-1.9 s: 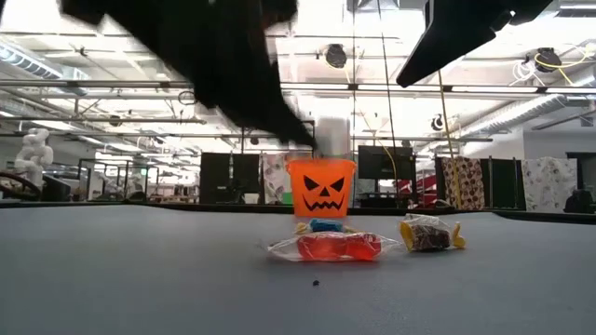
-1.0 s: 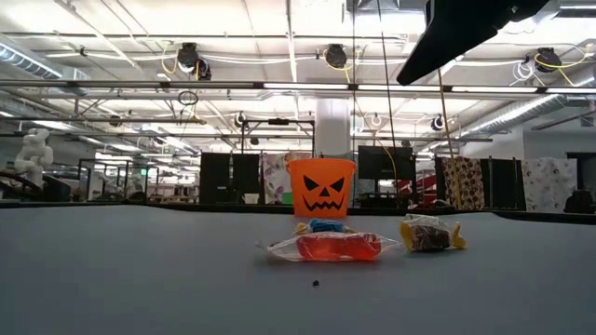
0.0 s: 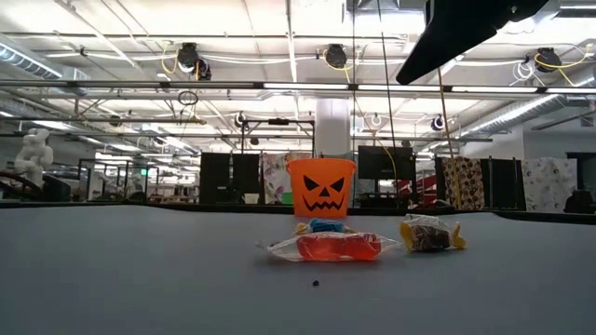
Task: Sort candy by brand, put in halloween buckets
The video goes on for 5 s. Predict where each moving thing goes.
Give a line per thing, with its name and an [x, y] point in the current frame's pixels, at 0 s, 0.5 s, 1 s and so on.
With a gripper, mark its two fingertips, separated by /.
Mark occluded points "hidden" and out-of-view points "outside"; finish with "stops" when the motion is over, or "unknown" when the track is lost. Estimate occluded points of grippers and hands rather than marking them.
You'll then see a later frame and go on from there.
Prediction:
robot's right gripper: [400, 83]/[399, 82] [401, 83]/[400, 83] [399, 95]/[398, 93] [392, 94]/[391, 92] [392, 95]/[390, 92] [463, 161]/[443, 163] [454, 224]/[424, 219] [446, 236]/[431, 234] [432, 233]/[432, 233] [441, 223]/[434, 224] [433, 234]/[409, 230]

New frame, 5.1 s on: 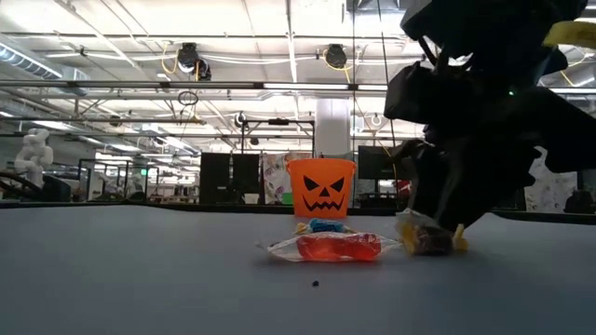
robot's right gripper: [435, 248]/[412, 242] [426, 254]/[418, 252] [404, 137]/[402, 138] outside outside outside outside [421, 13]/[420, 16] outside outside outside

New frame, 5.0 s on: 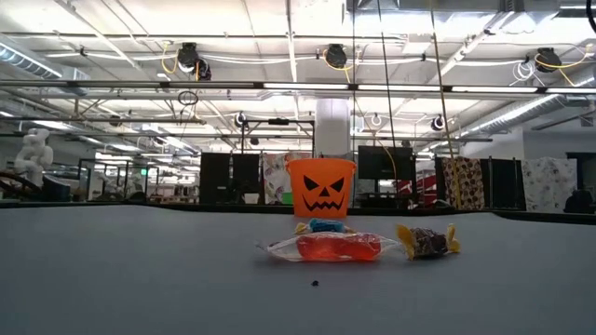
blue candy with yellow ends: [325, 227] [325, 227] [325, 227] [325, 227] [325, 227] [325, 227] [325, 227] [325, 227] [326, 227] [324, 210] [311, 121]
robot's left gripper: outside outside outside [298, 122]/[298, 115] [274, 167]/[278, 162] [303, 194]/[300, 203] [331, 217]/[329, 226] [330, 210]/[327, 212] [331, 207]/[329, 206] [331, 232]/[329, 236] [329, 237]/[327, 238]
robot's right gripper: outside outside outside outside outside/[455, 1] [430, 0]/[431, 2] [430, 6]/[430, 8] stops

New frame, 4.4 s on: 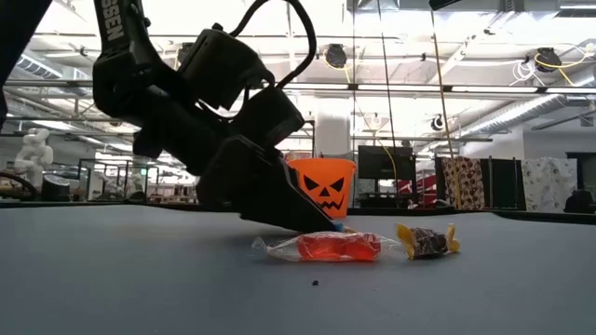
blue candy with yellow ends: [327, 228] [314, 139] [301, 50] hidden hidden hidden hidden hidden hidden hidden hidden
robot's left gripper: [330, 231]/[328, 234] [328, 237]/[327, 239] [328, 108]/[327, 107] outside outside outside outside outside outside outside outside
robot's right gripper: [431, 7]/[431, 9] [431, 7]/[431, 9] [430, 7]/[431, 8] [429, 5]/[429, 7] [428, 4]/[429, 6] [428, 4]/[429, 6] [428, 5]/[429, 7] [428, 4]/[429, 6] [428, 5]/[429, 6] [421, 12]/[423, 14] [417, 19]/[419, 20]

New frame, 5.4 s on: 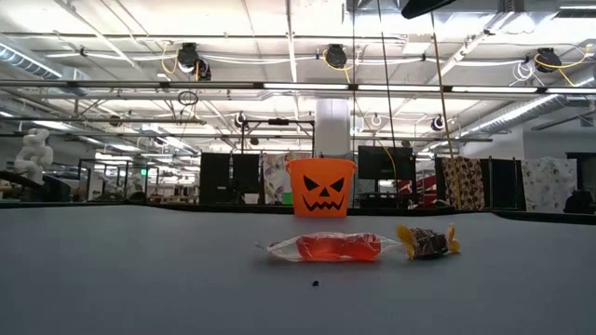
red candy in clear wrapper: [335, 247] [335, 247] [335, 247] [335, 247] [335, 247] [335, 247] [331, 243] [327, 240] [323, 164] [319, 53] hidden
robot's left gripper: outside outside outside outside [222, 14]/outside [239, 29]/[244, 15] [239, 30]/[245, 16] [239, 30]/[244, 17] [238, 31]/[243, 19] stops
robot's right gripper: [404, 16]/[406, 17] [402, 20]/[404, 21] [400, 18]/[402, 19] [393, 48]/[392, 49] [392, 108]/[384, 112] [332, 199]/[325, 205] [269, 231]/[274, 237] [288, 250]/[287, 248] [271, 221]/[271, 222] outside outside

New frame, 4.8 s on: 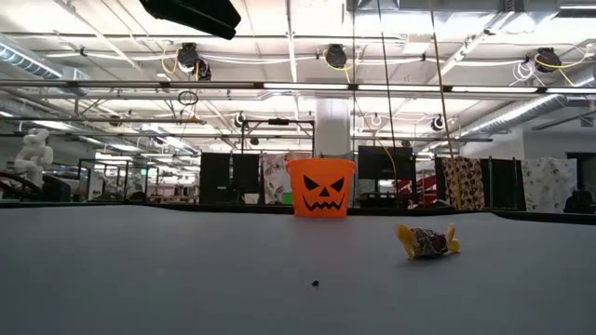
robot's left gripper: [236, 35]/[240, 23] [230, 57]/[235, 48] [237, 53]/[243, 41] [237, 53]/[243, 41] [246, 50]/[254, 36] [248, 54]/[256, 41] [249, 55]/[257, 42] [354, 82]/[373, 59] [396, 163]/[424, 154] [405, 221]/[435, 225] [378, 225]/[395, 239]

